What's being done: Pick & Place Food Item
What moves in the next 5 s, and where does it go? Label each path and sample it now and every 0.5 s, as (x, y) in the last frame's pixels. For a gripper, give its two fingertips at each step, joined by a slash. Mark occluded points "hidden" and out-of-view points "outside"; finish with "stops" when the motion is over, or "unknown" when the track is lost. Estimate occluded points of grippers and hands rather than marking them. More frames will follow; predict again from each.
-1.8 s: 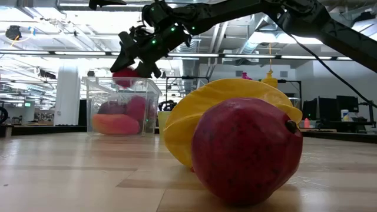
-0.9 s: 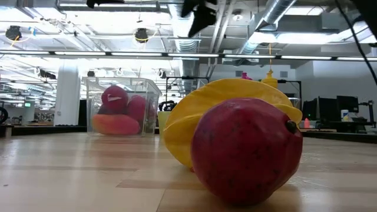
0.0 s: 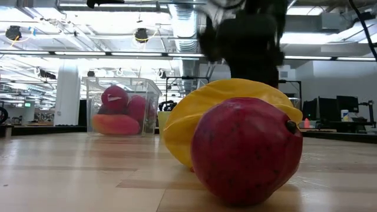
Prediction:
pale yellow pear: hidden (315, 125) (289, 79) hidden hidden hidden hidden hidden hidden hidden (141, 24)
robot's left gripper: (126, 3)/outside (126, 3)/outside (126, 3)/outside outside outside (113, 0)/outside (109, 2)/outside (108, 2)/outside (93, 7)/outside (111, 28)/(111, 28) (107, 25)/(107, 25)
robot's right gripper: (235, 114)/(248, 120) (276, 156)/(279, 150) (287, 114)/(283, 115) outside/(211, 6) outside outside outside outside outside outside (131, 10)/(135, 25)

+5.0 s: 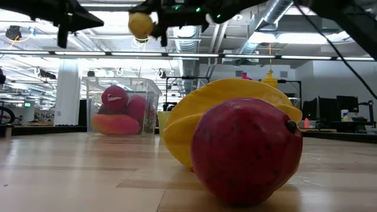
pale yellow pear: (141, 24) (135, 77) (137, 82) (130, 89) (127, 92) stops
yellow starfruit: (232, 128) (232, 128) (232, 128) (232, 128) (232, 128) (232, 128) (232, 128) (232, 128) (237, 126) (219, 74) hidden
robot's left gripper: (107, 25)/(107, 25) (96, 31)/(96, 31) (105, 64)/(105, 64) (107, 71)/(107, 71) (107, 71)/(107, 70) (104, 63)/(104, 62) stops
robot's right gripper: (131, 10)/(135, 25) (124, 68)/(131, 78) (124, 77)/(134, 84) (124, 70)/(137, 77) (150, 27)/(159, 40) (191, 15)/(198, 31) (209, 30)/(209, 56) (234, 48)/(226, 75) (233, 100)/(231, 109) (219, 108)/(219, 108) outside

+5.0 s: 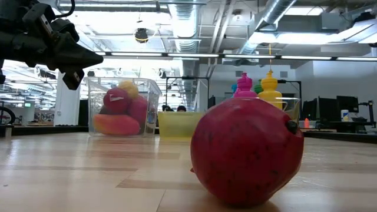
yellow starfruit: hidden hidden hidden hidden (137, 33) (131, 54) (130, 74) (131, 90) (131, 94) stops
robot's right gripper: outside outside outside outside (155, 4)/(155, 4) (132, 52)/(133, 52) (136, 70)/(137, 71) (134, 69)/(140, 73) outside/(159, 8) outside outside

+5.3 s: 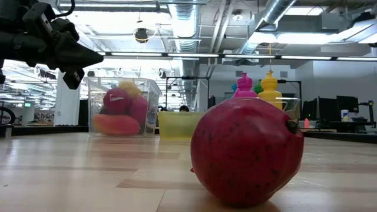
dark red pomegranate: (247, 151) (247, 151) (247, 151) (247, 151) (247, 151) (246, 151) (238, 150) (229, 72) hidden hidden (144, 41)
robot's right gripper: outside outside outside/(267, 5) outside/(272, 24) outside/(222, 45) (213, 120)/(184, 141) (234, 190)/(210, 176) outside outside outside (133, 47)/(144, 53)

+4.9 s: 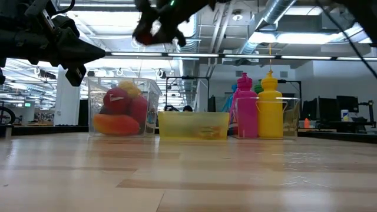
dark red pomegranate: (146, 35) (139, 68) (137, 96) stops
robot's right gripper: (136, 35)/(146, 43) (131, 68)/(143, 71) (136, 32)/(151, 41) outside outside (295, 20)/(295, 20) (288, 51)/(288, 51) (288, 61)/(288, 62) stops

